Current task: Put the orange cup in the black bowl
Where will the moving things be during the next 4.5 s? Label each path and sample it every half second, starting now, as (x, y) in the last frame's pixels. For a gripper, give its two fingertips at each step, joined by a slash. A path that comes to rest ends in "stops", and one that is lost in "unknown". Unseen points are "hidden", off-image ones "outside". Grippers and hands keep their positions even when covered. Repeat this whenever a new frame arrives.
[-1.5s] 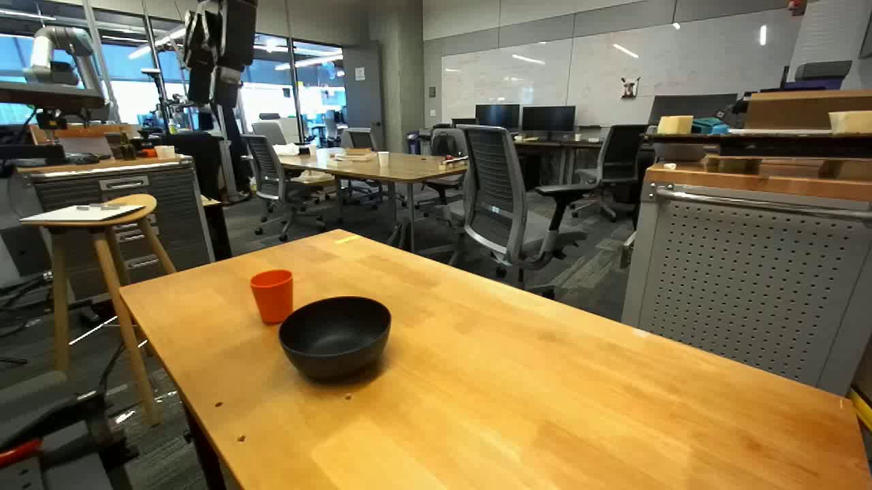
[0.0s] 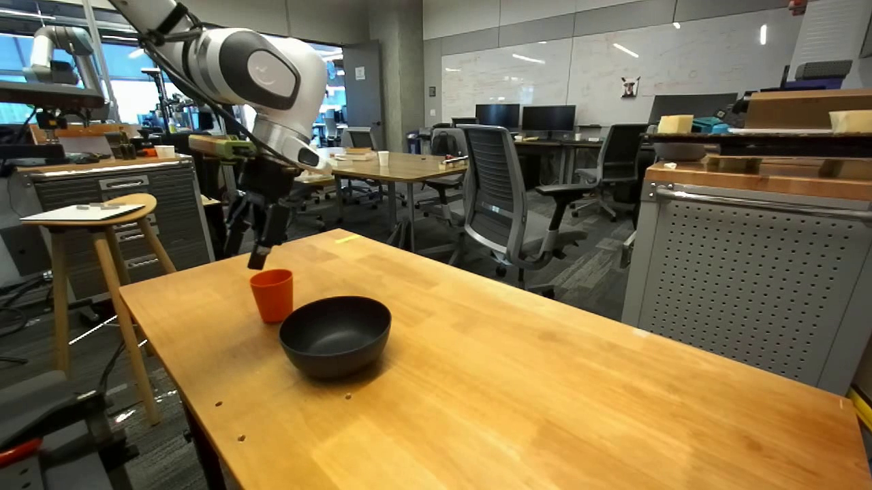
orange cup: (272, 297) (272, 297) (272, 297) (274, 297) (280, 295) (287, 292) (294, 290) (316, 317) (328, 330) (320, 331)
gripper: (255, 269)/(232, 255) (267, 288)/(246, 274) (284, 303)/(267, 292) (286, 301)/(280, 298) (299, 276)/(298, 275) (326, 232)/(326, 231) (291, 285)/(291, 284) (310, 318)/(311, 316) (332, 311)/(331, 301) (289, 195)/(273, 197)

